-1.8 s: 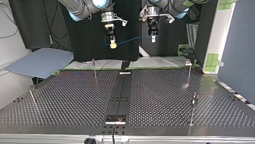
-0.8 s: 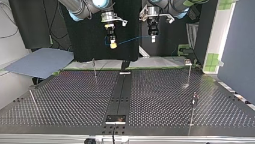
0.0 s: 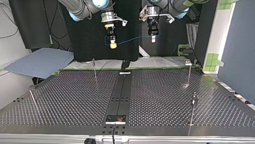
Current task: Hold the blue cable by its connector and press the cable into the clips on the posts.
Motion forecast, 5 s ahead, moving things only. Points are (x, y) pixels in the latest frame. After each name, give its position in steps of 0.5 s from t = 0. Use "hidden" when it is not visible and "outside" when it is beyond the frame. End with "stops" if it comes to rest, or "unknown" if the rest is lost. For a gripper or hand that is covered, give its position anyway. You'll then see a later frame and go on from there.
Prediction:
blue cable: (140, 37) (140, 37) (140, 37) (140, 37) (140, 37) (140, 37) (140, 36) (141, 36) (143, 35) (143, 36) (146, 44)
robot's left gripper: (153, 41) (153, 41) (153, 41) (153, 41) (153, 41) (153, 41) (153, 41) (153, 41) (153, 41) (150, 43) (153, 50)
robot's right gripper: (114, 46) (114, 46) (114, 46) (114, 46) (114, 46) (114, 46) (114, 46) (117, 45) (118, 40) (118, 41) (122, 52)

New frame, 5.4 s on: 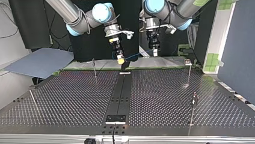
blue cable: (148, 51) (151, 57) (156, 63) (161, 68) (169, 73) (177, 78) (184, 85) (184, 88) (184, 92) (183, 96) (181, 98)
robot's left gripper: (155, 55) (161, 62) (168, 67) (175, 71) (184, 77) (198, 83) (208, 93) (209, 100) (211, 103) (215, 108) (215, 113)
robot's right gripper: (122, 60) (121, 70) (124, 78) (130, 83) (137, 86) (142, 89) (143, 91) (141, 93) (138, 94) (133, 96) (126, 100)

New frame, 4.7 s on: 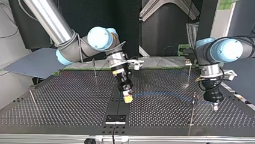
blue cable: (182, 97) (181, 98) (179, 99) (178, 100) (177, 100) (176, 101) stops
robot's left gripper: (216, 109) (215, 114) (215, 114) (215, 111) (211, 107) (202, 97) (203, 92) (206, 88) (201, 87) (198, 87) (197, 88)
robot's right gripper: (130, 98) (125, 103) (122, 107) (122, 106) stops

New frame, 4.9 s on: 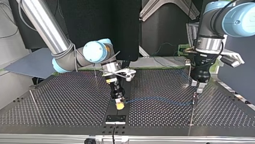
robot's left gripper: (197, 88) (197, 88) (198, 87) (199, 86) (197, 85) (187, 91) (182, 95) (179, 101) (180, 109) stops

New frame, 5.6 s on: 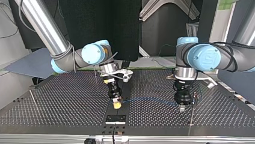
blue cable: (175, 103) (174, 99) (172, 95) (170, 88) (169, 86) (169, 84) (168, 82) (166, 81) (165, 80) (163, 76) (162, 72)
robot's left gripper: (182, 110) (180, 109) (170, 100) (157, 91) (154, 80) (146, 74) (140, 68) (137, 62) (134, 57) (132, 56) (126, 56)
robot's right gripper: (119, 104) (119, 102) (114, 93) (111, 83) (111, 76) (109, 70) (106, 61) (103, 53) (98, 54) (95, 51) (90, 53)

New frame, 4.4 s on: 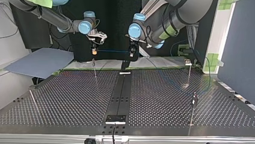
blue cable: (164, 77) (162, 73) (160, 71) (157, 63) (156, 59) (153, 60) (152, 61) (151, 61) (150, 63) (149, 64) (149, 66)
robot's left gripper: (132, 56) (128, 55) (122, 56) (114, 50) (111, 51) (106, 56) (103, 61) (102, 61) (102, 60) (100, 60) (104, 67)
robot's right gripper: (96, 51) (91, 53) (86, 54) (82, 55) (79, 55) (76, 56) (73, 58) (74, 60) (71, 60) (70, 61) (69, 63)

